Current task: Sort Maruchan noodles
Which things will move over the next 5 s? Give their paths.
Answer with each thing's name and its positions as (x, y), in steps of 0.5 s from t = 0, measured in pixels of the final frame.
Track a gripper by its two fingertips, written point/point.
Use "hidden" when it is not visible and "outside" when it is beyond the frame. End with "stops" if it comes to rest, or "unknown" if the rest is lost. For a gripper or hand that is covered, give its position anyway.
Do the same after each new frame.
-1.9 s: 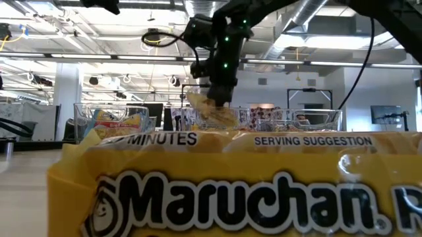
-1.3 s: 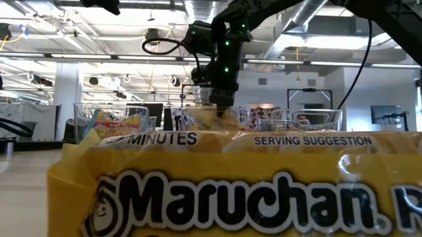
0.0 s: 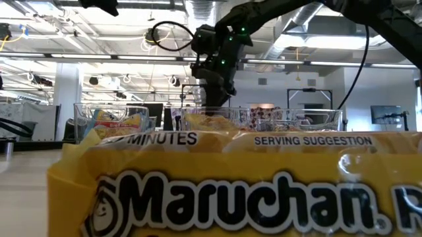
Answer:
robot's left gripper: (118, 14)/(117, 5) (118, 14)/(117, 5) (118, 14)/(117, 5) (118, 14)/(117, 6) (117, 15)/(116, 6) (116, 16)/(115, 7) (116, 16)/(115, 7) (111, 12)/(109, 0) (102, 5)/outside outside outside
robot's right gripper: (206, 114)/(210, 115) (212, 115)/(215, 117) (208, 116)/(212, 118) (209, 135)/(213, 136) (209, 133)/(214, 134) (216, 110)/(220, 112) (228, 70)/(231, 74) (245, 48)/(247, 53) (293, 35)/(291, 42) (333, 7)/(324, 18) (333, 7)/(324, 18)

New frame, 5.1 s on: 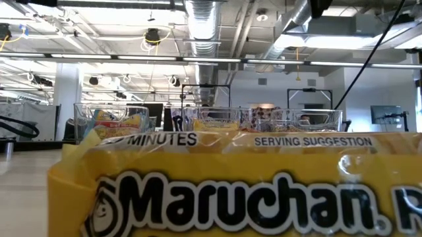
black and orange noodle packet: hidden hidden hidden hidden hidden hidden hidden hidden (23, 94) (58, 76) (102, 54)
robot's left gripper: outside outside outside outside outside outside outside outside outside (47, 53)/(47, 53) (94, 41)/(94, 41)
robot's right gripper: (327, 11)/(319, 20) (324, 13)/(316, 21) (314, 18)/(307, 24) (314, 18)/(306, 24) (313, 17)/(306, 23) (309, 16)/(302, 23) (306, 14)/(299, 22) (305, 14)/(299, 21) (297, 18)/(293, 25) (291, 0)/(287, 14) outside

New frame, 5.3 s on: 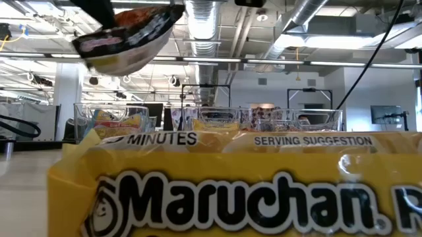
black and orange noodle packet: (128, 40) (148, 28) (168, 17) (178, 11) (184, 13) (192, 18) (198, 26) (224, 38) (253, 50) (280, 66) (295, 89)
robot's left gripper: (119, 28)/(119, 28) (153, 2)/(153, 2) outside outside outside outside (183, 9)/(182, 4) outside (159, 1)/outside stops
robot's right gripper: outside outside outside outside (211, 9)/(211, 9) (222, 10)/(222, 10) (224, 10)/(224, 10) (242, 19)/(242, 19) (275, 36)/(275, 36) (300, 52)/(300, 52) (307, 78)/(307, 78)

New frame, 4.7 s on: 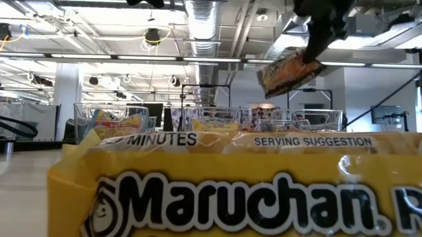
black and orange noodle packet: (290, 74) (299, 99) (295, 119) (294, 125) (295, 127) (296, 129) (293, 130) stops
robot's left gripper: (161, 2)/outside (160, 2)/outside (161, 2)/outside (158, 5)/outside (158, 5)/outside (158, 5)/outside (160, 7)/outside (159, 8)/outside (158, 9)/outside outside outside
robot's right gripper: (304, 62)/(304, 62) (307, 89)/(307, 89) (299, 110)/(299, 110) (301, 117)/(305, 115) (299, 103)/(303, 105) (300, 118)/(307, 122) (297, 135)/(303, 137) (287, 130)/(292, 131) (291, 124)/(296, 125) (294, 101)/(298, 102) (312, 54)/(314, 58)

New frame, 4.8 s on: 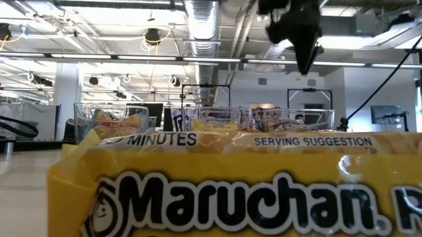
light blue noodle packet: hidden hidden hidden hidden hidden hidden (322, 133) (289, 92) (257, 51) (236, 28) (224, 17)
robot's left gripper: outside outside outside outside outside outside outside (104, 4)/outside (113, 22)/(116, 11) (150, 17)/(160, 0) (167, 6)/outside
robot's right gripper: (303, 73)/(306, 76) (331, 51)/(334, 56) (350, 81)/(357, 85) (338, 117)/(349, 114) (328, 142)/(338, 136) (329, 150)/(333, 148) (338, 134)/(338, 134) (332, 100)/(332, 100) (285, 50)/(285, 51) (237, 14)/(237, 14) outside

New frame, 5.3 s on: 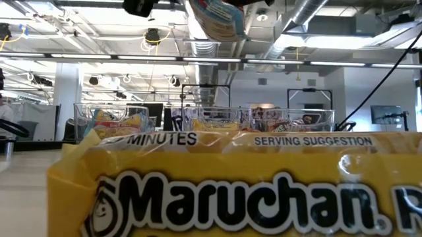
light blue noodle packet: (216, 11) (224, 15) (232, 19) (242, 21) (248, 27) (248, 34) (231, 37) (184, 23) (147, 34) (130, 58) (119, 83)
robot's left gripper: (181, 2)/outside (203, 10)/outside (214, 20)/outside (217, 20)/outside (220, 10)/(222, 2) (221, 15)/(221, 15) (203, 25)/(203, 24) (164, 13)/(164, 13) (125, 20)/(125, 20) (110, 58)/(110, 58) (104, 72)/(104, 72)
robot's right gripper: (228, 3)/(228, 3) (235, 13)/(235, 13) (237, 14)/(237, 15) (240, 18)/(240, 18) (242, 22)/(242, 22) (246, 27)/(246, 28) (246, 20)/(246, 26) outside/(249, 9) outside/(251, 1) stops

